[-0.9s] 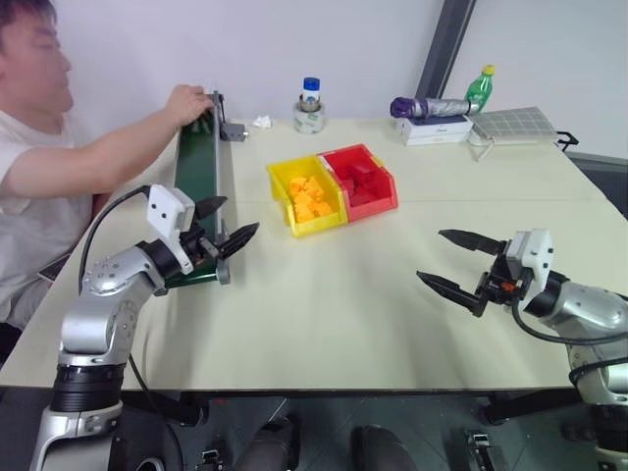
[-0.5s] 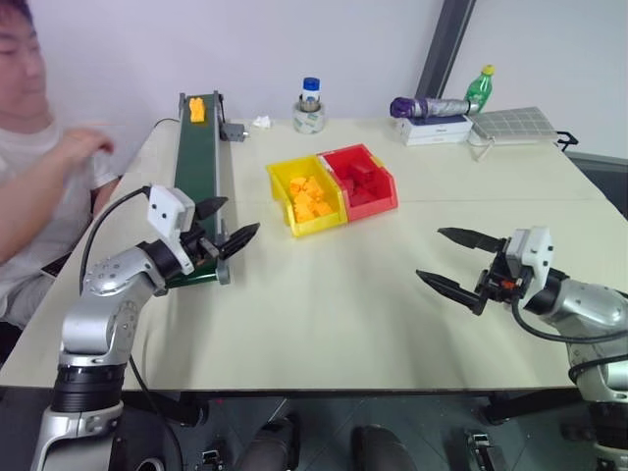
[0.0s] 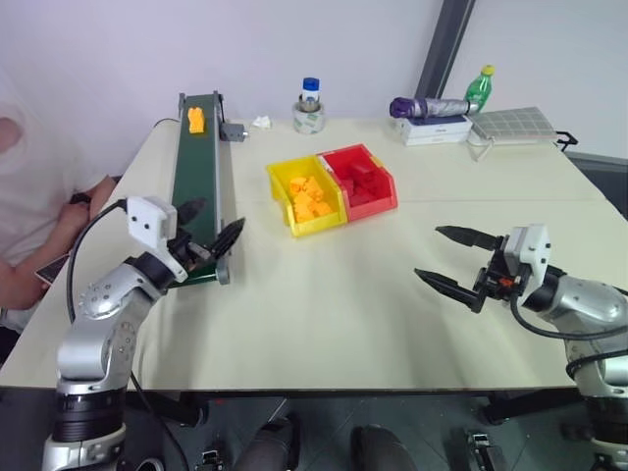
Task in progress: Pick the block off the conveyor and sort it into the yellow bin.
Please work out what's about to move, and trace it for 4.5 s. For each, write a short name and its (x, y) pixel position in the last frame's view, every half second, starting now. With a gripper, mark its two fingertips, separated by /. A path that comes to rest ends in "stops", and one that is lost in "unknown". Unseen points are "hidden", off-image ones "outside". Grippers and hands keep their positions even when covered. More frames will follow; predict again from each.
yellow-orange toy block: (196, 120) (198, 131) (198, 143) (197, 157) (194, 173) (193, 191) (190, 207) (207, 193) (272, 173) (315, 186)
left gripper: (206, 198)/(245, 218) (168, 222)/(216, 226) (157, 233)/(206, 229) (158, 231)/(207, 225) (156, 220)/(203, 213) (162, 202)/(204, 196) (172, 200)/(202, 195) (196, 191)/(217, 187) (262, 167)/(283, 163) (281, 150)/(326, 146)

